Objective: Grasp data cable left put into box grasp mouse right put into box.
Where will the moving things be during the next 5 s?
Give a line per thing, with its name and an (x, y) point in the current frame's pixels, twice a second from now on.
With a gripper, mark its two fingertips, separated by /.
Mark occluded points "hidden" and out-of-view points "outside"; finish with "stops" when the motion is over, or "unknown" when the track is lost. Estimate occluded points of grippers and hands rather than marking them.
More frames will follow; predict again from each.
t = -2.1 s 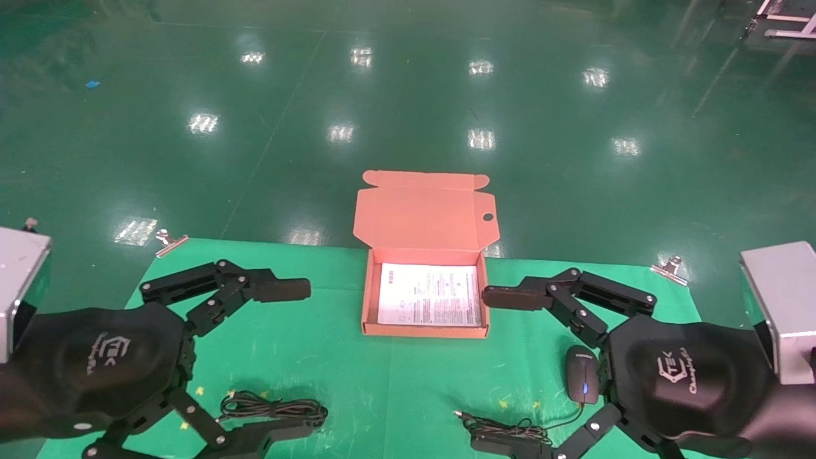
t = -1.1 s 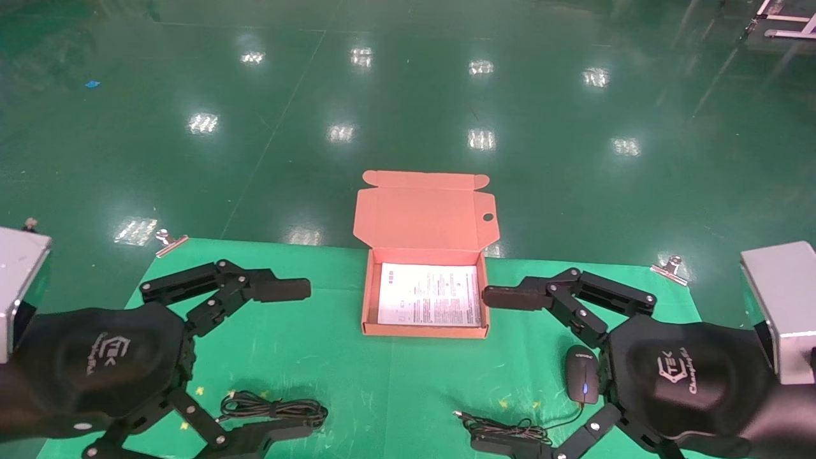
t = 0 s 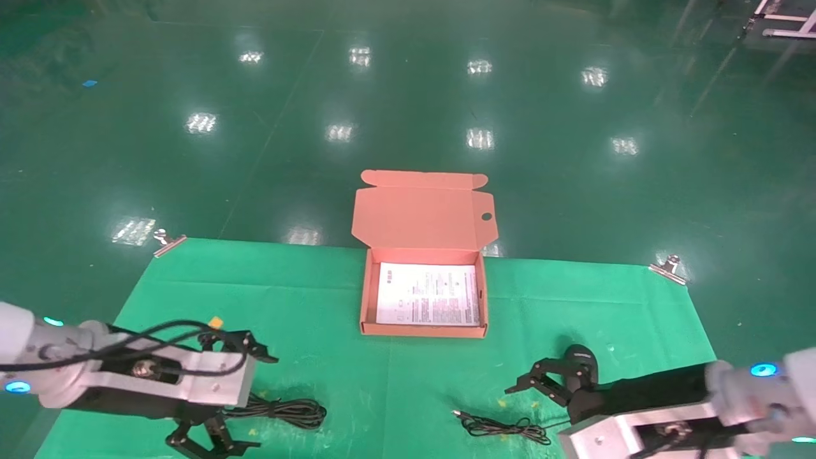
coiled black data cable: (274, 409) (274, 409) (274, 409) (274, 409) (274, 409) (274, 409) (274, 408) (277, 386) (287, 297) (297, 208) (301, 149)
black wired mouse: (581, 375) (581, 375) (581, 375) (581, 375) (581, 375) (581, 375) (581, 375) (571, 359) (518, 285) (465, 211) (426, 163)
robot's left gripper: (256, 450)/(274, 382) (236, 442)/(254, 384) (249, 452)/(260, 396) (260, 444)/(266, 391) (256, 437)/(259, 386) (258, 434)/(261, 389) (262, 427)/(263, 399) (264, 417)/(265, 408) (255, 359)/(256, 353) (271, 231)/(271, 225) (289, 151)/(288, 145)
robot's right gripper: outside/(515, 404) (550, 453)/(523, 397) (537, 444)/(517, 391) (530, 447)/(512, 395) (533, 443)/(515, 393) (531, 440)/(515, 396) (525, 432)/(516, 406) (521, 422)/(518, 414) (533, 331)/(533, 327) (493, 158)/(494, 154) (432, 90)/(433, 85)

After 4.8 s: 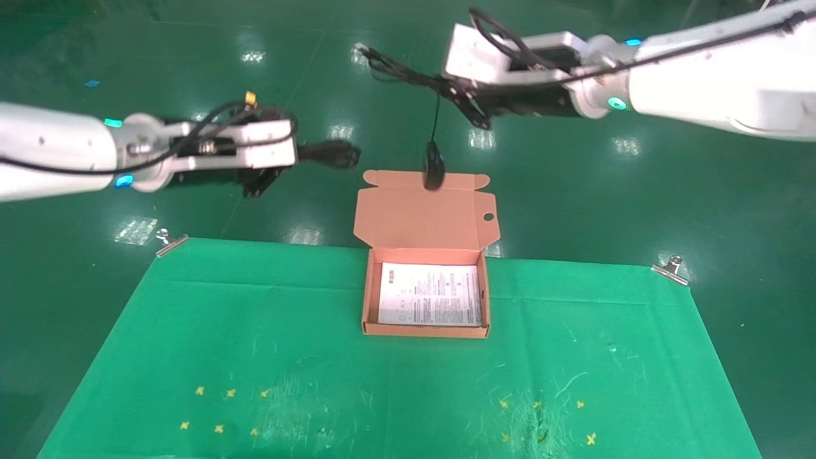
coiled black data cable: (303, 154) (297, 141) (262, 168) (232, 190) (222, 196) (226, 206) (294, 227) (362, 248) (418, 268) (427, 280) (427, 283)
black wired mouse: (433, 167) (415, 157) (420, 206) (402, 236) (402, 269) (403, 295) (403, 300) (403, 305) stops
robot's left gripper: (286, 174)/(285, 168) (282, 147)/(281, 141) (247, 179)/(246, 174) (207, 205)/(206, 200) (193, 214)/(192, 208) (193, 214)/(192, 209) (239, 223)/(239, 218) (343, 250)/(343, 245) (400, 269)/(401, 264) (411, 279)/(411, 274) (407, 274)/(408, 265)
robot's right gripper: (448, 104)/(448, 100) (423, 90)/(423, 86) (416, 136)/(416, 132) (401, 186)/(401, 183) (401, 228)/(402, 225) (433, 265)/(434, 262) (438, 269)/(439, 263) (468, 242)/(475, 223) (520, 229)/(536, 192) (537, 227)/(558, 182) (538, 221)/(560, 176)

